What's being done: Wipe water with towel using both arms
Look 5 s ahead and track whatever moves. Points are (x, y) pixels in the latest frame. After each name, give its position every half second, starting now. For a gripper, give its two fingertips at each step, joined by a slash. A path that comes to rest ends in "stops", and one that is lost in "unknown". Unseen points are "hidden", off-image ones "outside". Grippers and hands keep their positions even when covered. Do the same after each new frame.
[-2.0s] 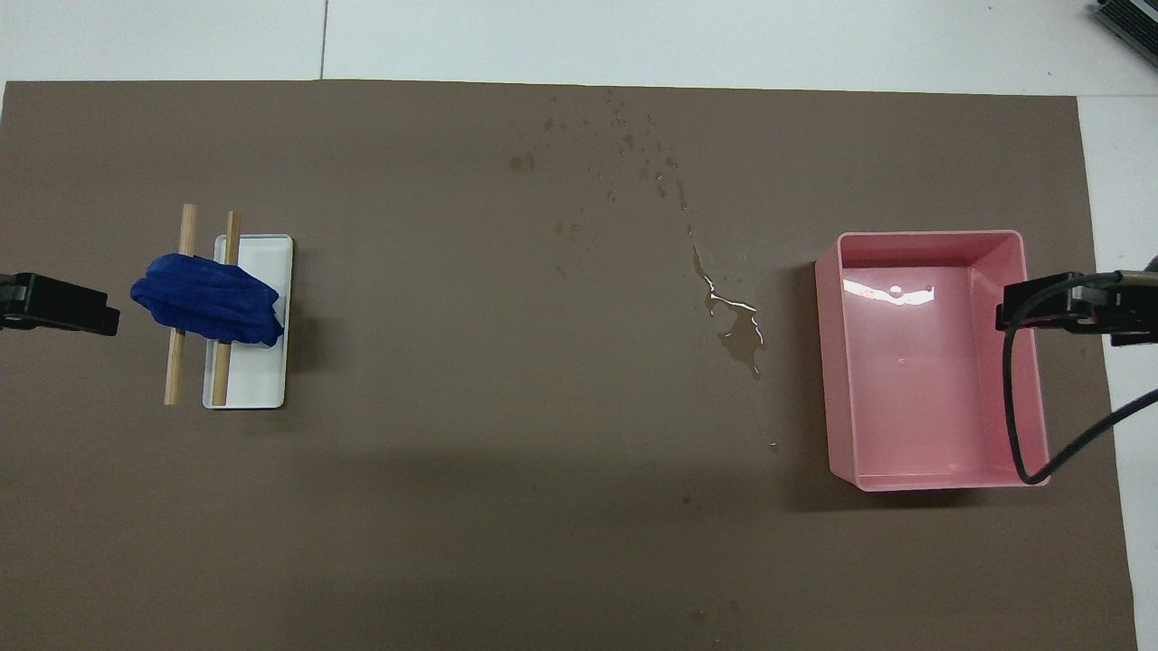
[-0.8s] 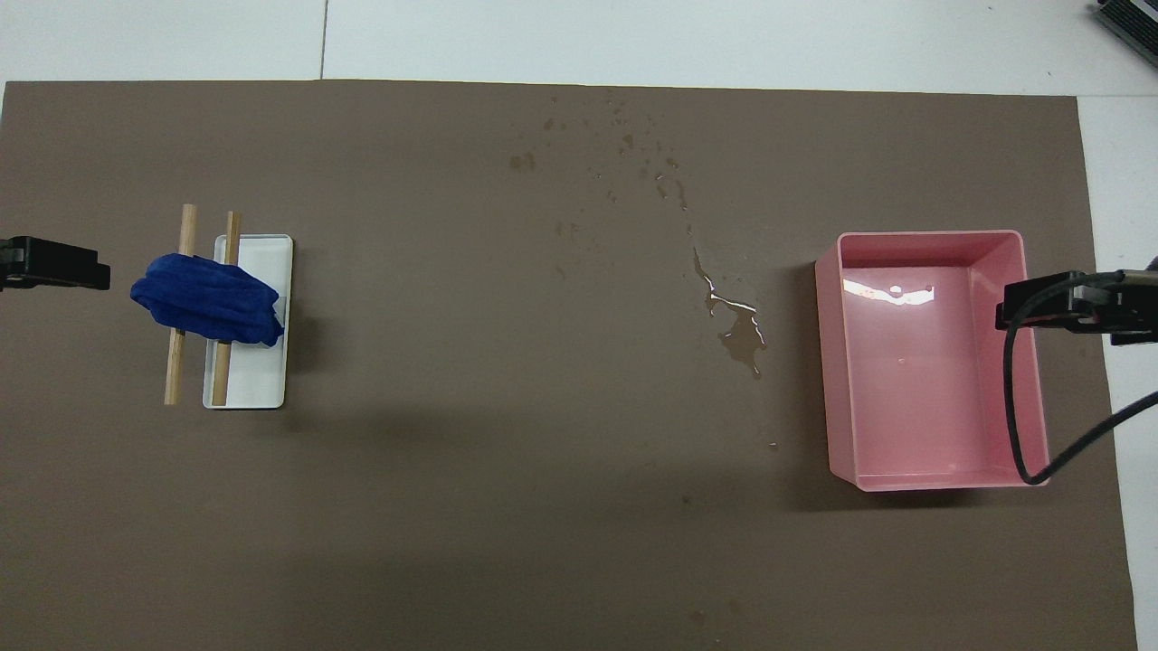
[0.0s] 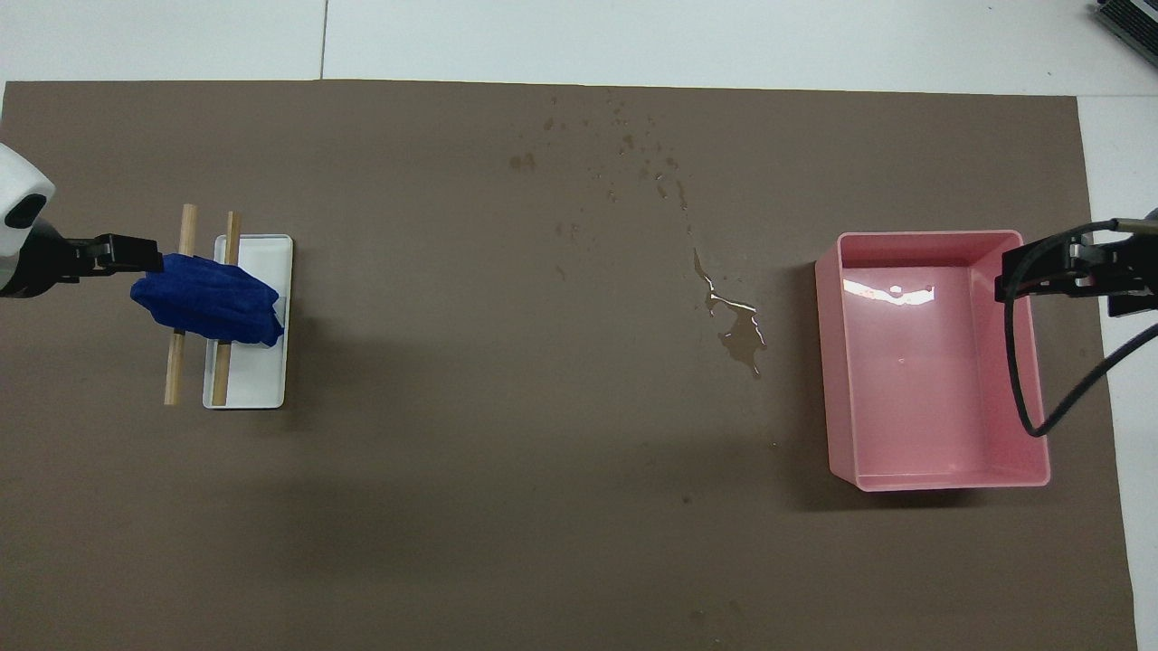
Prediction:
blue towel: (208, 298) (208, 298) (208, 298) (210, 298) (205, 282) (364, 279) (486, 260) (550, 255) (614, 270) (642, 285) (646, 283)
robot's left gripper: (152, 260)/(71, 270) (185, 270)/(110, 282) (185, 277)/(140, 285) (168, 278)/(150, 281) (167, 250)/(155, 258) (308, 241)/(303, 259) (433, 231)/(433, 251) (498, 232)/(501, 251) (577, 257)/(582, 276) (612, 265)/(617, 285) (638, 249)/(645, 269)
robot's right gripper: (1110, 303)/(1003, 290) (1112, 305)/(1005, 291) (1118, 306)/(1011, 292) (1115, 312)/(1008, 297) (1109, 315)/(1003, 301) (1091, 319)/(989, 300) (971, 327)/(892, 268) (826, 341)/(778, 243) (706, 327)/(699, 218) (663, 288)/(666, 187) (638, 296)/(638, 232)

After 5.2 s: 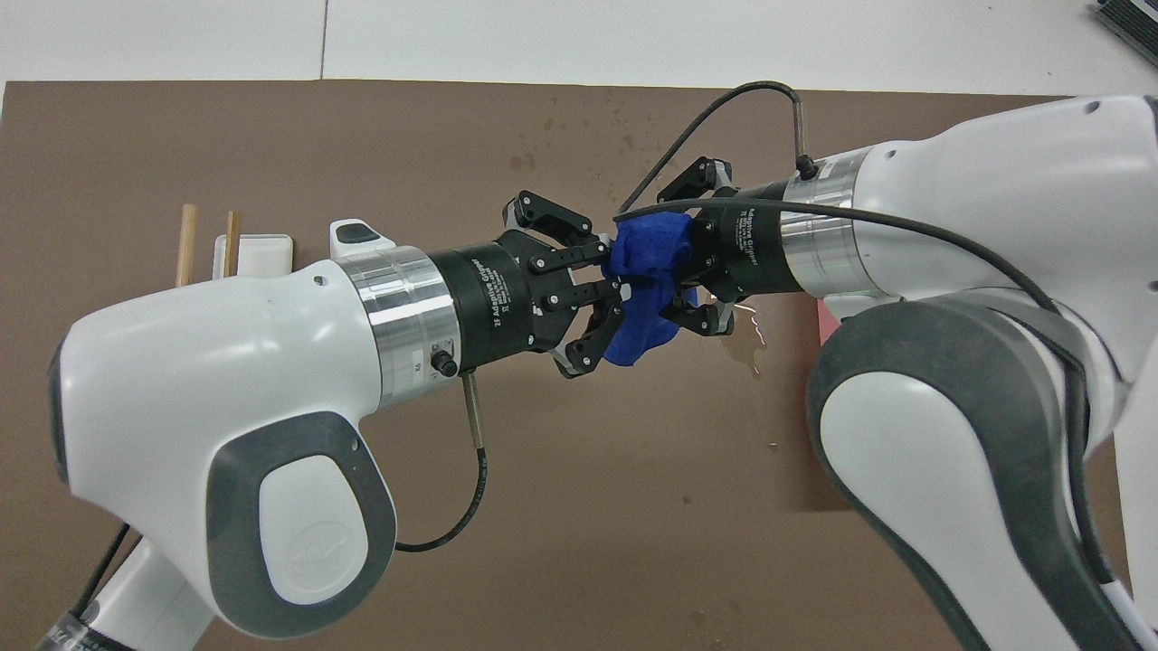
blue towel: (648, 282) (655, 251) (675, 234) (707, 220) (720, 235) (720, 262) (719, 268) (719, 275) (721, 297) (729, 356) (711, 404)
robot's left gripper: (634, 247)/(642, 266) (620, 227)/(641, 278) (480, 169)/(504, 272) (374, 213)/(322, 287) (285, 267)/(190, 284) (196, 294)/(92, 295) (209, 303)/(108, 303) stops
robot's right gripper: (638, 274)/(637, 247) (645, 245)/(645, 231) (672, 202)/(667, 190) (700, 174)/(692, 169) (715, 210)/(706, 208) (715, 257)/(707, 255) (756, 233)/(702, 238) (744, 233)/(695, 239) (733, 269)/(719, 270) (758, 335)/(747, 336) (737, 390)/(726, 390)

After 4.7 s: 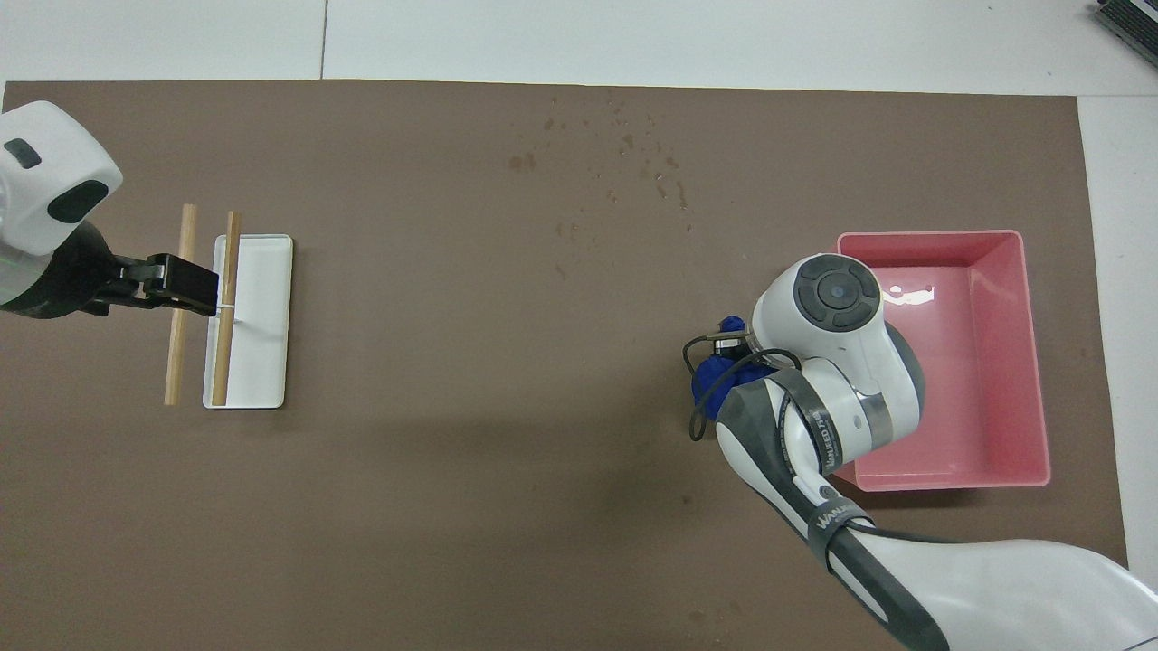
blue towel: (731, 374) (702, 418) (759, 407) (847, 397) (918, 386) (911, 384) (916, 394) (901, 392) stops
robot's left gripper: (206, 303)/(105, 303) (206, 303)/(105, 303) (205, 303)/(104, 304) (170, 311)/(67, 313) (121, 328)/(16, 325) stops
robot's right gripper: (758, 352)/(747, 353) (718, 398)/(707, 397) (727, 377)/(715, 374) (888, 368)/(874, 366) (937, 355)/(924, 354) (910, 362)/(898, 361) (925, 373)/(913, 374) (985, 348)/(924, 346) (1044, 288)/(955, 276) (1108, 294)/(1007, 280) (1103, 322)/(1001, 312)

